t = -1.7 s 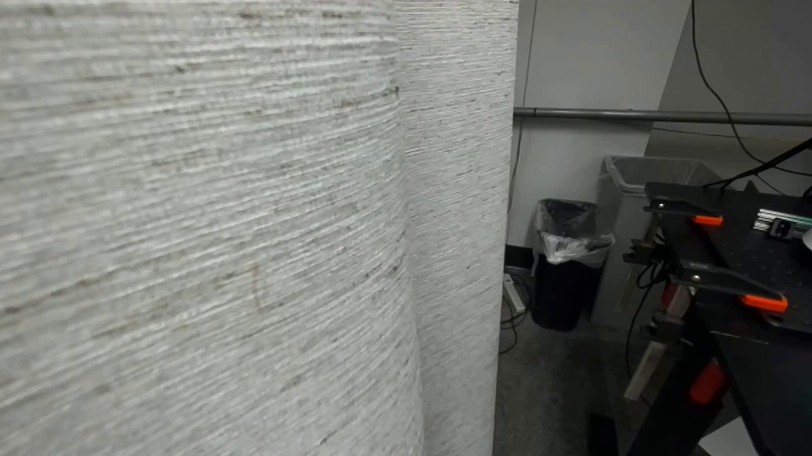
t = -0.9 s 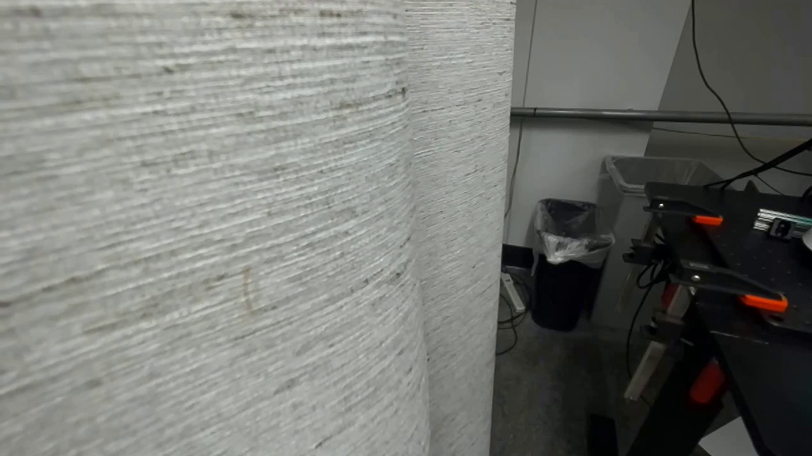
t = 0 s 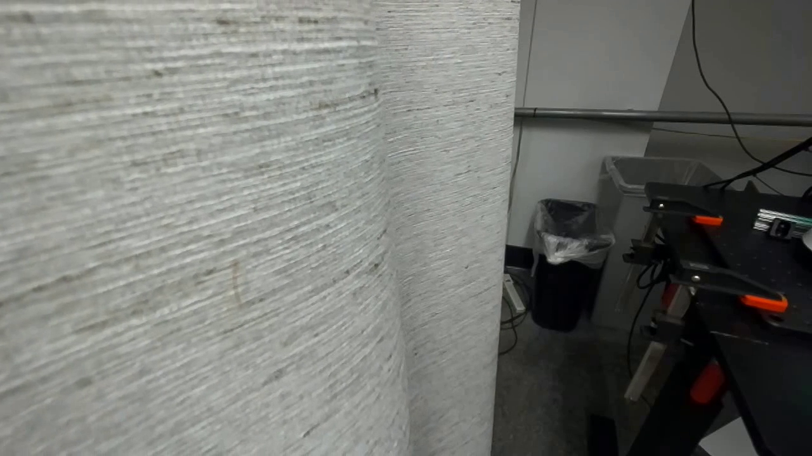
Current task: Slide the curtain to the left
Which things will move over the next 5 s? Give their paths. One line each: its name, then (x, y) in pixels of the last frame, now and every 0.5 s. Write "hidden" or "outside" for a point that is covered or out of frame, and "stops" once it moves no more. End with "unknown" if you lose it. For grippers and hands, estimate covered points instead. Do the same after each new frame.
light gray woven curtain: (254, 225) (271, 224) (288, 222) (312, 221) (360, 220) (406, 228) (406, 228) (404, 228) (374, 223) (345, 219) (318, 219)

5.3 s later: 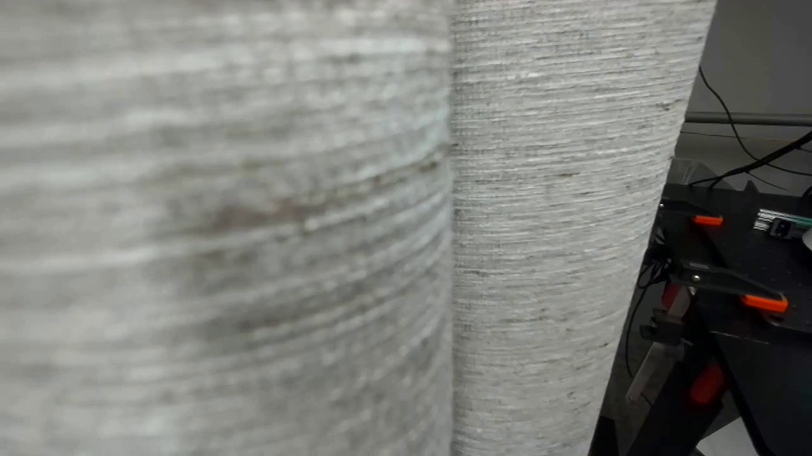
light gray woven curtain: (326, 220) (325, 222) (334, 220) (335, 223) (302, 225) (262, 225) (255, 225) (273, 225) (294, 223) (295, 224) (271, 225)

